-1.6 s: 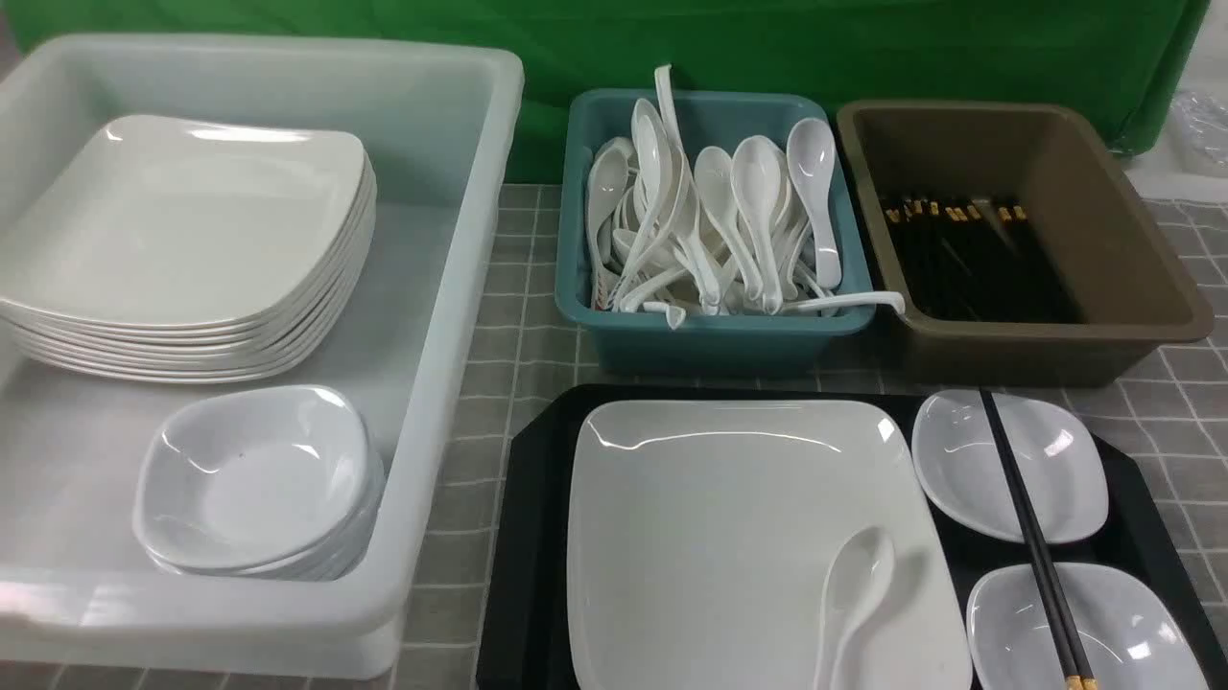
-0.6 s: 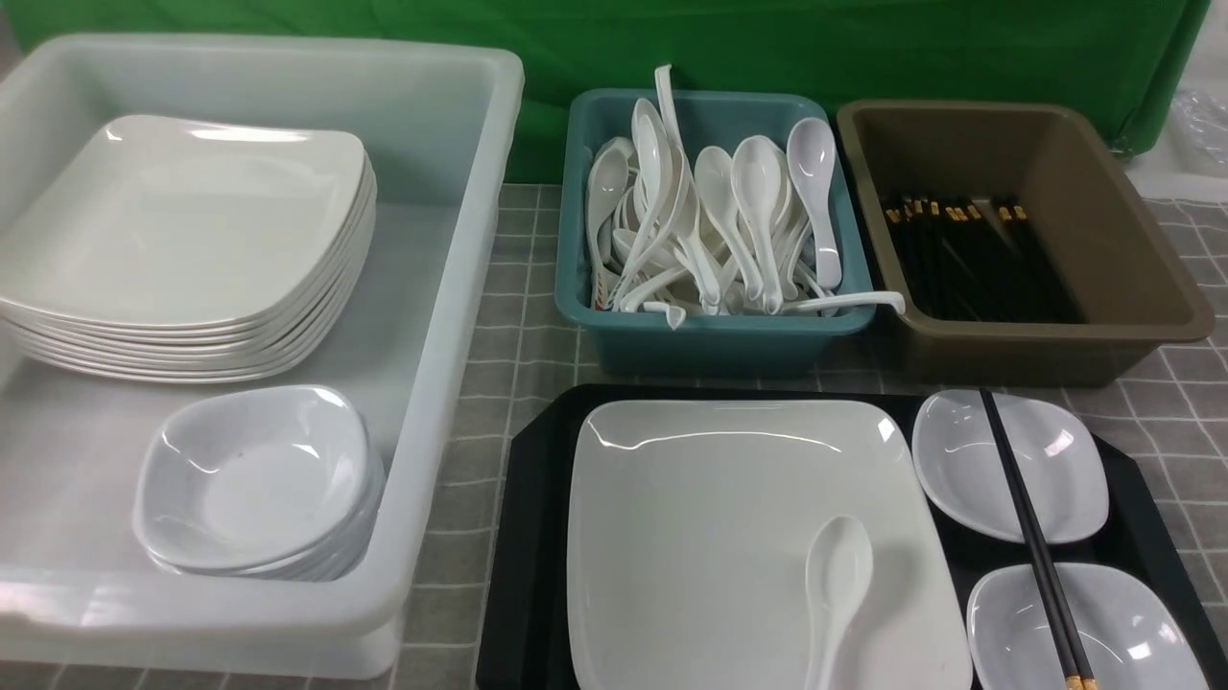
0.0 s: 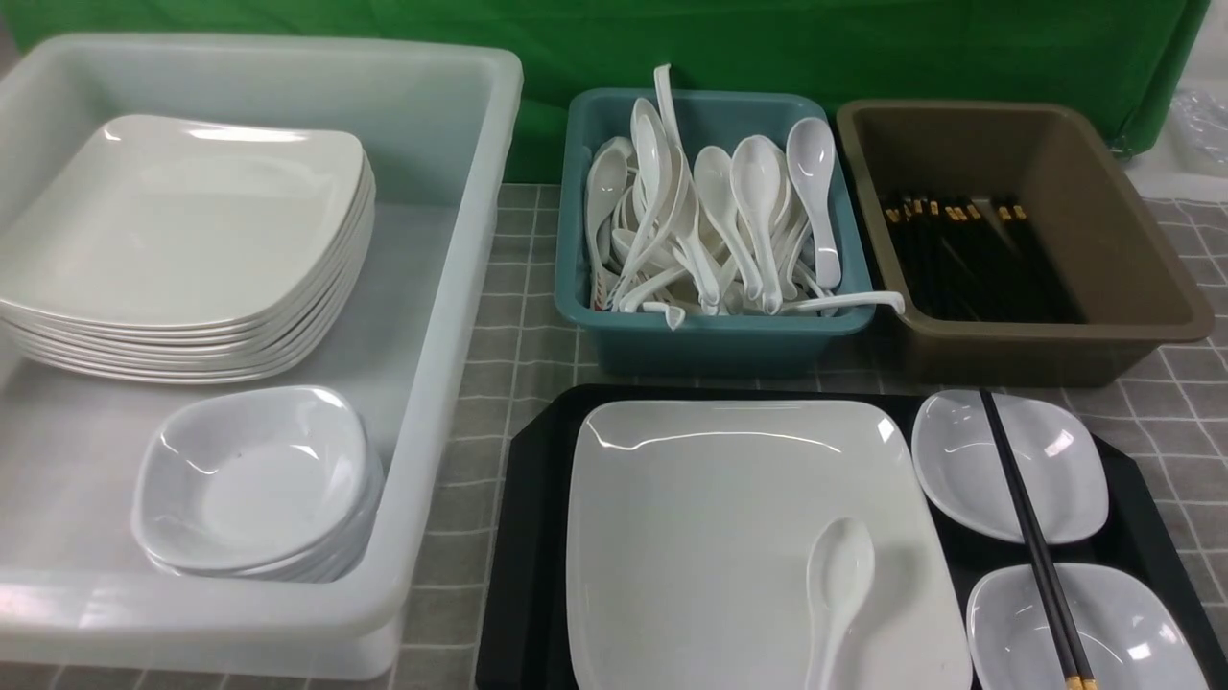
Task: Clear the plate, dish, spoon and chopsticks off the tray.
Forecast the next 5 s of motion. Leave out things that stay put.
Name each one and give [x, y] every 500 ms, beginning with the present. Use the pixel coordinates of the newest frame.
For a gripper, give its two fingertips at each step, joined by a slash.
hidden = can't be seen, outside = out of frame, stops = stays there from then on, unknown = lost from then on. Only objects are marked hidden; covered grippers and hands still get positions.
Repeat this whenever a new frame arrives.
black chopsticks with gold ends: [1036, 546] [1036, 546] [1036, 546] [1036, 546] [1036, 546] [1036, 546] [1069, 531] [1051, 92] [993, 215] [969, 264] [969, 264]
robot's left gripper: outside [259, 411]/[261, 411] [360, 423]/[363, 424] [338, 429]/[339, 431] [232, 493]/[234, 495] [234, 502]/[235, 504] [226, 468]/[228, 470] [168, 314]/[170, 316] [168, 320]/[170, 322] [176, 343]/[178, 345] [186, 370]/[188, 373]
robot's right gripper: outside outside outside [1224, 595]/outside [1076, 612]/[1148, 603] [1041, 668]/[1095, 659] [1097, 643]/[1119, 636] [1014, 163]/[1034, 163] [1022, 181]/[1054, 181] outside/[1092, 653] outside

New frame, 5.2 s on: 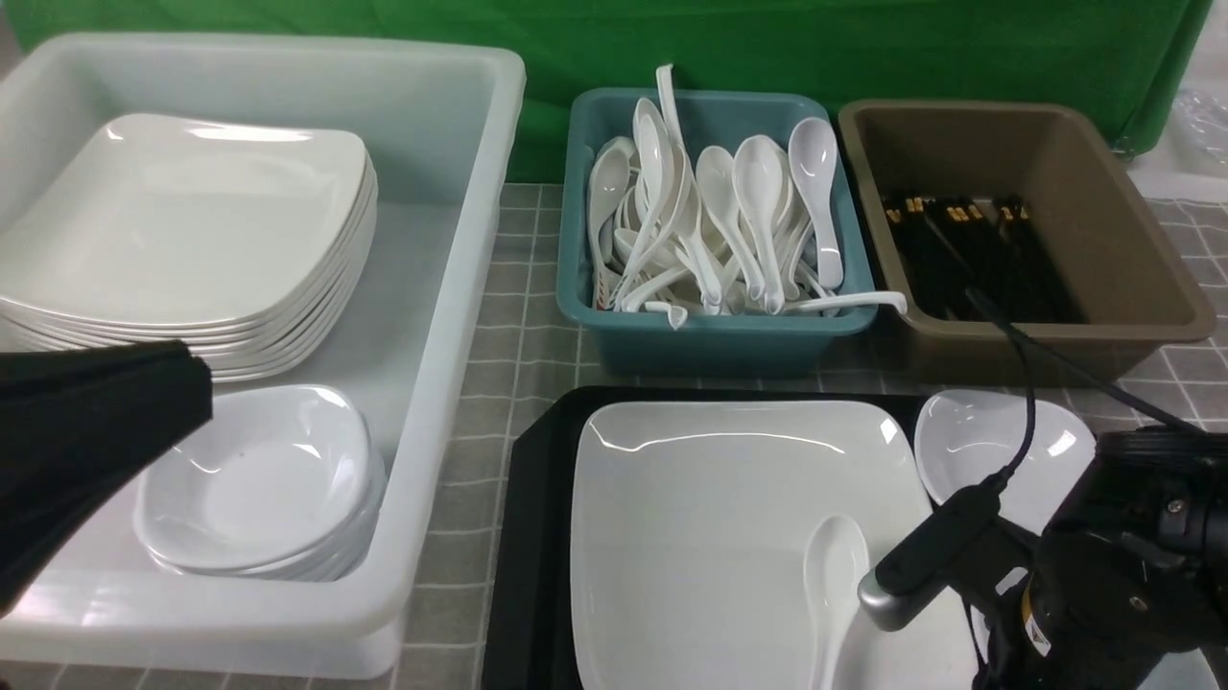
small white dish: [1090, 640] [631, 374] [313, 317] [248, 468] [246, 466] [246, 466] [246, 466] [246, 466] [246, 466] hidden hidden
small white dish: [1011, 466] [1011, 466] [1011, 466] [1011, 466] [1011, 466] [1011, 466] [1011, 459] [1032, 427] [725, 264] hidden hidden
robot's left gripper: [189, 380]/[191, 382] [53, 395]/[56, 397] outside outside outside outside outside outside outside outside outside
robot's right gripper: outside [998, 484]/[1008, 477] [128, 447]/[134, 433] [224, 520]/[239, 433] [628, 396]/[651, 342] [1014, 549]/[1051, 490] [983, 550]/[1006, 500] [1007, 521]/[1011, 512] [636, 341]/[643, 330] [140, 497]/[146, 483] [269, 538]/[297, 425]

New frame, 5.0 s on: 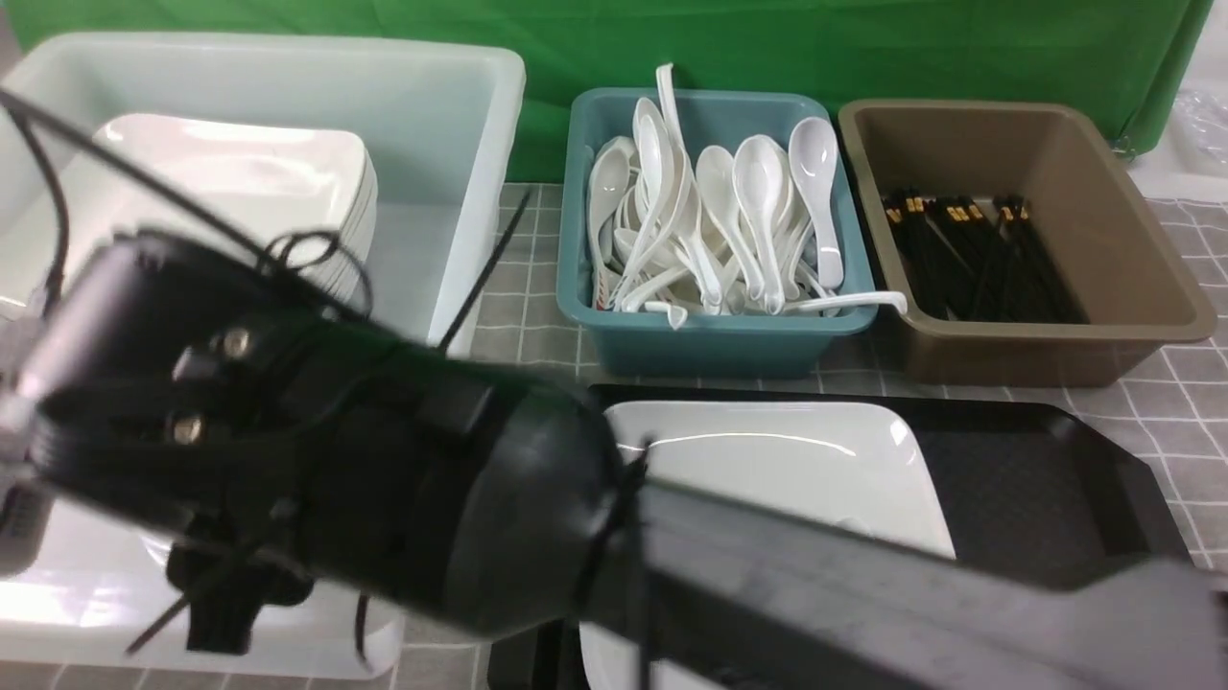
white soup spoon: hidden [840, 606] hidden hidden hidden [828, 180] [728, 174] [705, 217] stops
robot's left gripper: outside [74, 520]/[76, 522] [630, 594]/[630, 594] [831, 655]/outside [811, 641]/[828, 657] [805, 163]/[824, 172] [686, 149]/[712, 159] [659, 95]/[719, 129] [616, 626]/[616, 632] [627, 643]/outside [638, 652]/outside
robot's right gripper: [269, 538]/[297, 425] [796, 366]/[809, 347] outside outside outside outside outside outside outside outside outside

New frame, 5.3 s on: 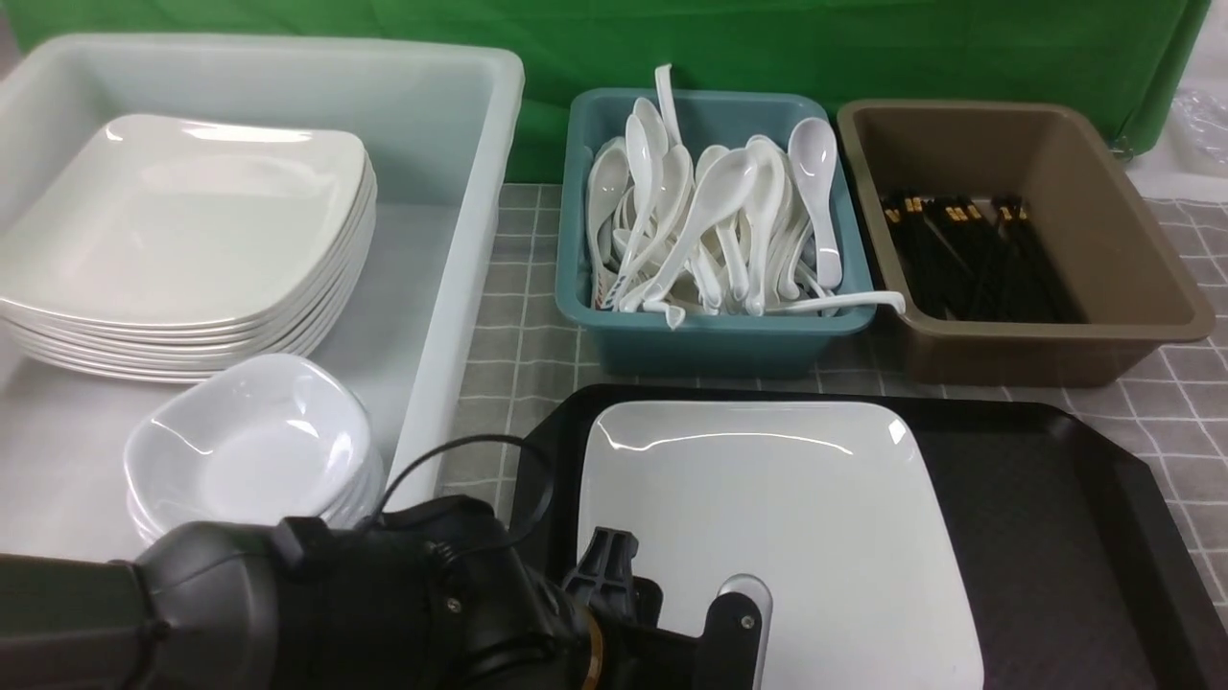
large white square plate: [773, 560] [781, 549] [776, 564] [766, 588] [738, 510] [405, 186] [192, 167] [176, 204] stops
robot's left gripper: [635, 662]/outside [672, 651]/outside [665, 677]/outside outside [636, 642]/[636, 650] [424, 176]/[426, 182] [187, 244]/[189, 248] [220, 253]/[231, 270] [201, 205]/[273, 285] [234, 191]/[237, 193] [161, 353]/[164, 355]

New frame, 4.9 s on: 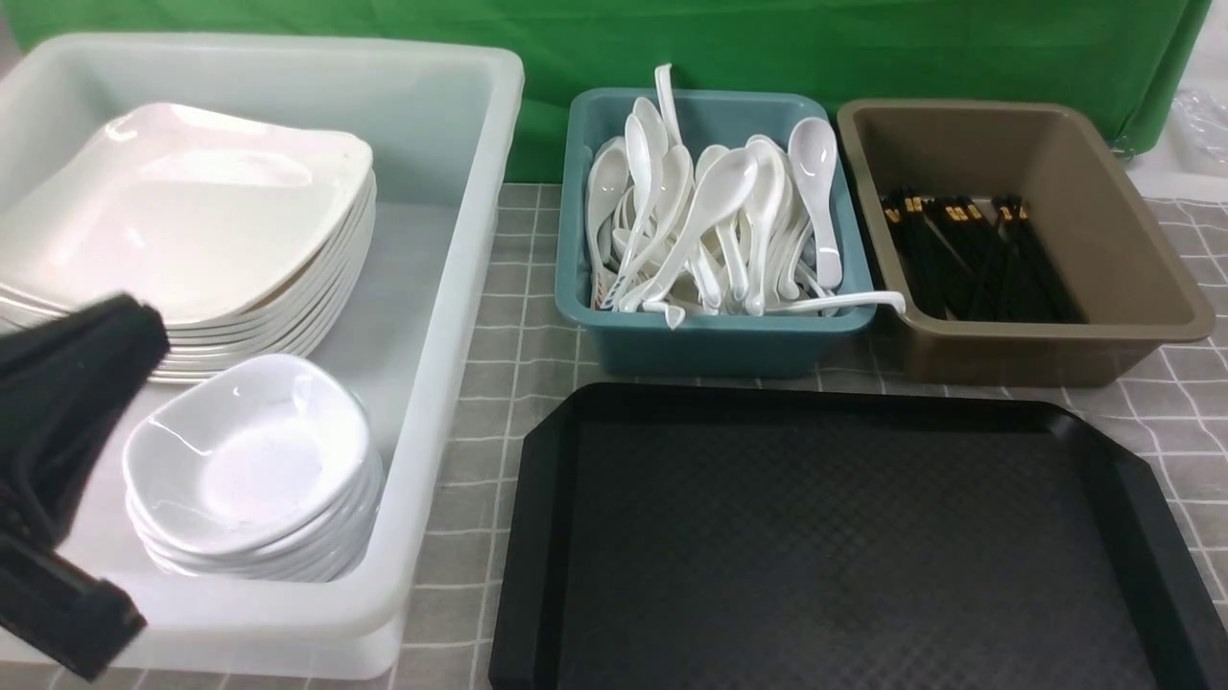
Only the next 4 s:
robot's left gripper: [149, 333]/[152, 334] [217, 470]/[219, 471] [235, 525]/[237, 527] [235, 525]/[237, 527] [235, 525]/[237, 527] [166, 470]/[168, 472] outside stops

